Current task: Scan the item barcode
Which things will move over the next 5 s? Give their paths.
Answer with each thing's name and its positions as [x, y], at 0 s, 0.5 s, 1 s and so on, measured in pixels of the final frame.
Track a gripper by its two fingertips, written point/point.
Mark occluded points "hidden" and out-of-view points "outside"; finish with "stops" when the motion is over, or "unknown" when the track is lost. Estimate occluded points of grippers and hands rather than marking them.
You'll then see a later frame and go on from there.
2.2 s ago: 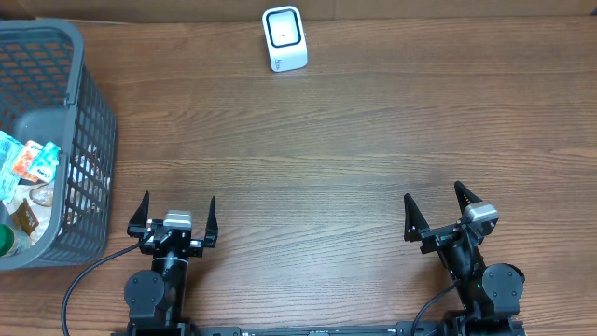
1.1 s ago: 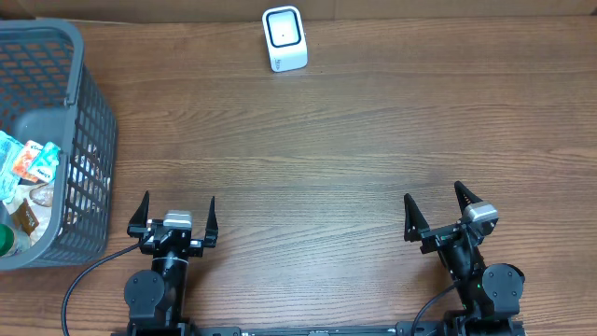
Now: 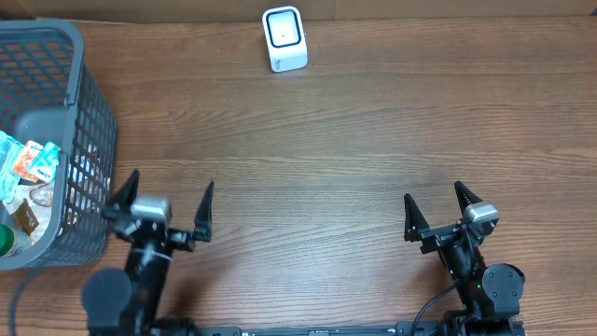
small teal tissue pack: [45, 161] [45, 161] hidden [45, 161] [45, 161] [45, 161] [45, 162] [46, 162] hidden [59, 82] [175, 117]
robot's left gripper: [146, 172]/[205, 182] [141, 123]/[200, 127] [122, 98]/[178, 89] outside outside/[21, 145] [20, 184]/[49, 160] [25, 148]/[59, 135] [52, 158]/[66, 153] [44, 147]/[44, 147] outside [220, 99]/[220, 99]

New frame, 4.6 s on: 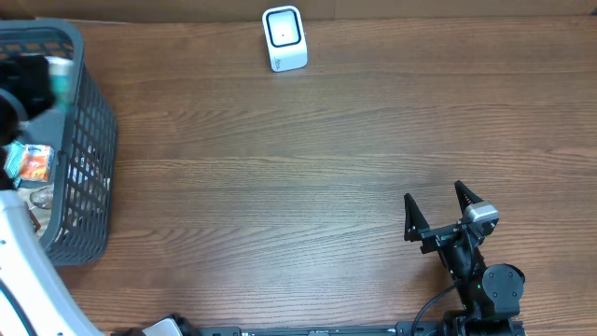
small teal tissue pack: [59, 82] [205, 125] [295, 153] [316, 159] stops
small orange tissue pack: [35, 162] [35, 162] [35, 162] [35, 162] hidden [35, 162] [35, 162] [35, 162] hidden hidden [12, 115]
robot's left gripper: [57, 68]/[58, 68] [241, 109]/[241, 109] [299, 142]/[302, 141] [290, 133]/[322, 124] [108, 41]/[165, 20] outside/[11, 75] outside/[35, 123] [10, 160]/[41, 142] [35, 163]/[58, 152] [50, 166]/[50, 166] outside

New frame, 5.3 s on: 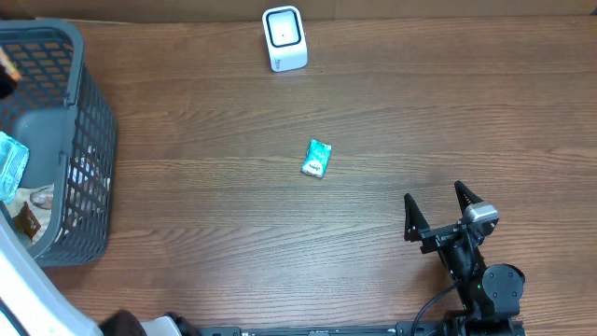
small orange tissue pack: [6, 63] [191, 102] [278, 144] [291, 151] stops
robot's left gripper: outside [198, 95]/[198, 95] [295, 153]/[295, 153] [261, 105]/[276, 105] [14, 74]/[84, 48] outside/[24, 109] outside/[34, 135] outside/[34, 132] outside/[30, 144] [10, 166]/[38, 157] [32, 165]/[32, 165]

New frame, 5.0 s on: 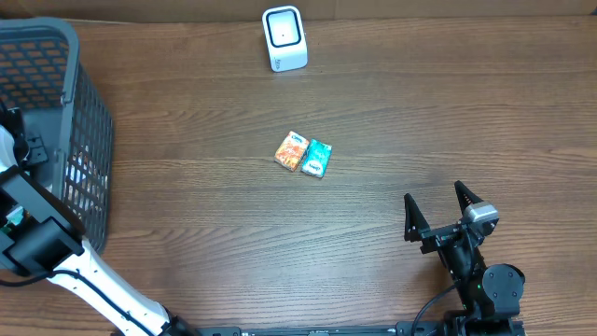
light teal wipes packet: [7, 170] [7, 170] hidden hidden hidden hidden [156, 61] [226, 122] [255, 155] [259, 170] [260, 174]
robot's left gripper: [31, 165]/[31, 165] [14, 147]/[46, 137] outside/[33, 176] [9, 193]/[26, 186] [18, 185]/[19, 185] outside [94, 41]/[95, 41] [247, 114]/[247, 114] [269, 154]/[269, 154] [259, 146]/[287, 153] [246, 55]/[300, 63]

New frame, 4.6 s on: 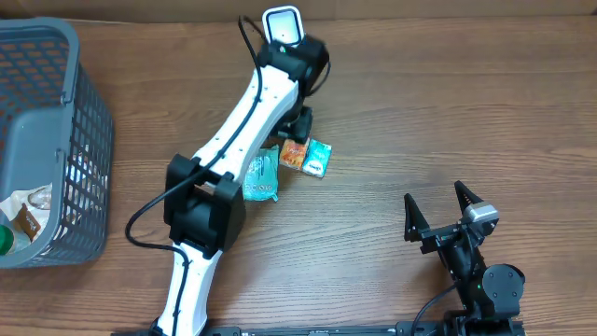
robot's left gripper: [262, 128]/[293, 136] [220, 38]/[278, 45] outside/[30, 65] outside/[16, 135] [24, 196]/[60, 160] [53, 198]/[88, 170] [64, 199]/[96, 175] [70, 198]/[90, 183] [75, 198]/[89, 188] [72, 184]/[72, 184] [61, 179]/[70, 172]

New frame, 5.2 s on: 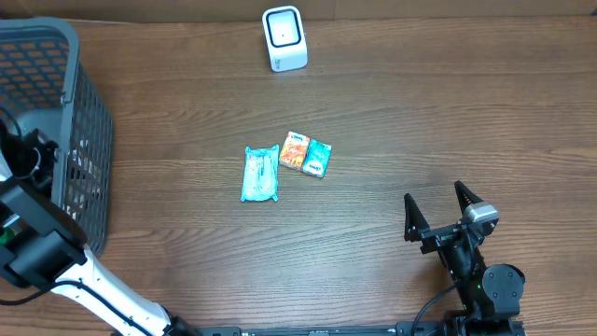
robot's left gripper: [66, 194]/[84, 180] [71, 193]/[96, 176] [78, 189]/[93, 180] [83, 190]/[96, 182] [83, 188]/[92, 183] [92, 190]/[92, 190] [71, 167]/[71, 167] [54, 178]/[54, 178] [34, 184]/[35, 184] [41, 196]/[53, 189] [19, 203]/[50, 190]

